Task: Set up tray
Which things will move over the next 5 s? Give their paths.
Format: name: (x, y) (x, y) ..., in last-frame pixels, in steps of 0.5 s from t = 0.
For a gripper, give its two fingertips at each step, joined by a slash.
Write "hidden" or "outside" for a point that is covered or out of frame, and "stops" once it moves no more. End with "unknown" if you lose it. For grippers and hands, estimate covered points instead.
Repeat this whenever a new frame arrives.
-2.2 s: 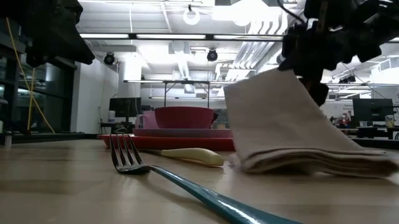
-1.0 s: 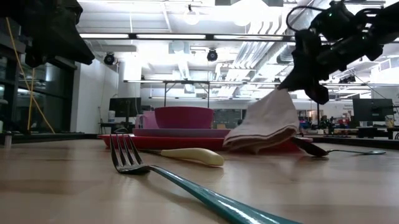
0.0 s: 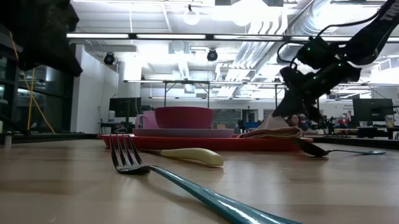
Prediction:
beige folded cloth napkin: (272, 129) (255, 132) (254, 133) (252, 133) stops
robot's left gripper: (80, 75)/(82, 71) (76, 79)/(78, 76) (74, 80)/(75, 77) (78, 78)/(79, 75) (82, 75)/(82, 72) (82, 75)/(82, 72) (82, 74)/(82, 71) (90, 74)/(89, 70) (96, 70)/(95, 65) (96, 60)/(93, 52) (81, 71)/(77, 62)
robot's right gripper: (272, 116)/(272, 116) (257, 122)/(257, 122) (256, 129)/(256, 129) (257, 129)/(257, 129) (254, 127)/(256, 128) (252, 123)/(256, 125) (259, 106)/(263, 109) (282, 65)/(283, 72) (318, 42)/(313, 52) (321, 61)/(312, 71) (326, 88)/(314, 96)

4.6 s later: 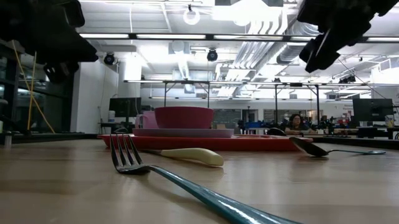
robot's left gripper: (96, 59)/(94, 51) (78, 72)/(74, 64) (60, 77)/(55, 68) (54, 83)/(50, 74) (71, 49)/(67, 38) (72, 21)/(68, 7) outside outside outside (113, 100)/(124, 90) (98, 117)/(108, 108)
robot's right gripper: (317, 60)/(308, 70) (323, 91)/(311, 98) (295, 83)/(285, 91) (299, 69)/(286, 80) (279, 57)/(269, 69) (264, 29)/(256, 45) (260, 27)/(254, 42) (260, 33)/(253, 46) (279, 25)/(266, 40) (288, 24)/(272, 40) (288, 28)/(272, 43)

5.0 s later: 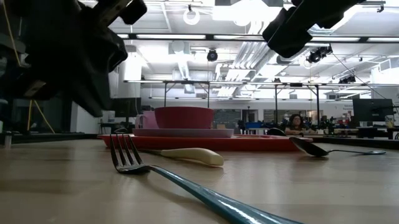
fork with teal handle: (190, 185) (190, 185) (190, 185) (197, 186) (199, 185) (207, 184) (228, 187) (275, 132) (291, 83) (286, 68) (280, 73)
robot's left gripper: (98, 117)/(108, 108) (88, 127)/(106, 111) (101, 126)/(122, 107) (111, 160)/(132, 145) (108, 163)/(128, 147) (112, 158)/(117, 153) (124, 148)/(124, 147) (161, 117)/(161, 117) (197, 67)/(197, 67) (205, 48)/(205, 48) (208, 58)/(208, 57)
robot's right gripper: (288, 28)/(272, 43) (285, 29)/(271, 44) (284, 29)/(271, 45) (283, 27)/(270, 43) (284, 27)/(271, 43) (284, 27)/(271, 43) (284, 27)/(271, 43) (292, 18)/(278, 39) (301, 19)/(286, 41) (279, 56)/(271, 68) (258, 61)/(255, 71)

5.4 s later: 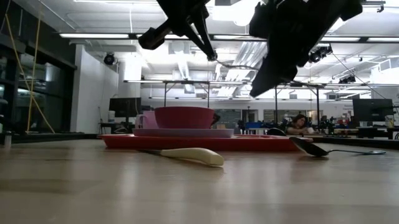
fork with teal handle: (276, 77) (273, 86) (271, 94) (271, 92) (270, 93) (270, 94) (270, 96) (270, 98) (271, 101) (270, 105) (266, 107)
robot's left gripper: (213, 55)/(213, 55) (208, 59)/(208, 59) (218, 72)/(218, 72) (220, 71)/(220, 71) (219, 73)/(219, 73) (219, 72)/(219, 72) (221, 71)/(222, 71) (219, 72)/(225, 68) (218, 73)/(223, 69) (210, 74)/(216, 71) (154, 78)/(160, 78)
robot's right gripper: (251, 89)/(250, 95) (243, 85)/(243, 90) (243, 90)/(244, 95) (247, 95)/(247, 97) (248, 96)/(248, 96) (250, 98)/(250, 98) (250, 99)/(250, 99) (253, 102)/(253, 102) (255, 106)/(255, 106) (258, 112)/(258, 112) (250, 111)/(250, 111)

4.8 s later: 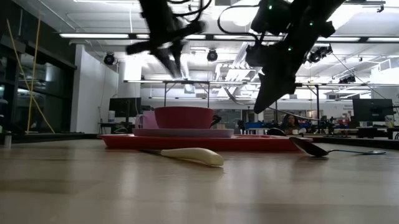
fork with teal handle: (269, 108) (261, 107) (256, 105) (253, 109) (252, 117) (254, 124) (251, 130) (251, 130) (251, 132) (251, 134) (252, 135)
robot's left gripper: (176, 77)/(182, 75) (133, 78)/(137, 80) (113, 83)/(116, 86) (110, 78)/(113, 80) (107, 68)/(110, 68) (115, 61)/(118, 59) stops
robot's right gripper: (254, 112)/(254, 112) (243, 107)/(243, 107) (242, 104)/(242, 104) (243, 104)/(243, 104) (243, 116)/(243, 116) (247, 124)/(247, 124) (247, 132)/(247, 132) (247, 133)/(247, 133) (249, 137)/(249, 137) (245, 140)/(245, 140) (247, 141)/(247, 141)

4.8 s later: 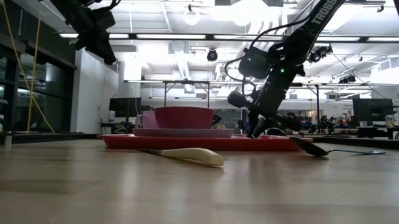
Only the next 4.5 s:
robot's left gripper: (114, 62)/(116, 61) (113, 62)/(116, 61) (113, 62)/(116, 61) (112, 63)/(114, 62) (112, 63)/(114, 62) (106, 64)/(108, 63) (96, 48)/(98, 43) (83, 42)/(85, 37) (93, 42)/(95, 38) (109, 46)/(110, 41)
robot's right gripper: (247, 141)/(247, 141) (246, 141)/(249, 142) (246, 141)/(249, 142) (250, 137)/(252, 137) (260, 122)/(261, 123) (269, 85)/(269, 85) (280, 69)/(280, 69) (304, 75)/(304, 75) (318, 77)/(317, 78) (324, 82)/(323, 83)

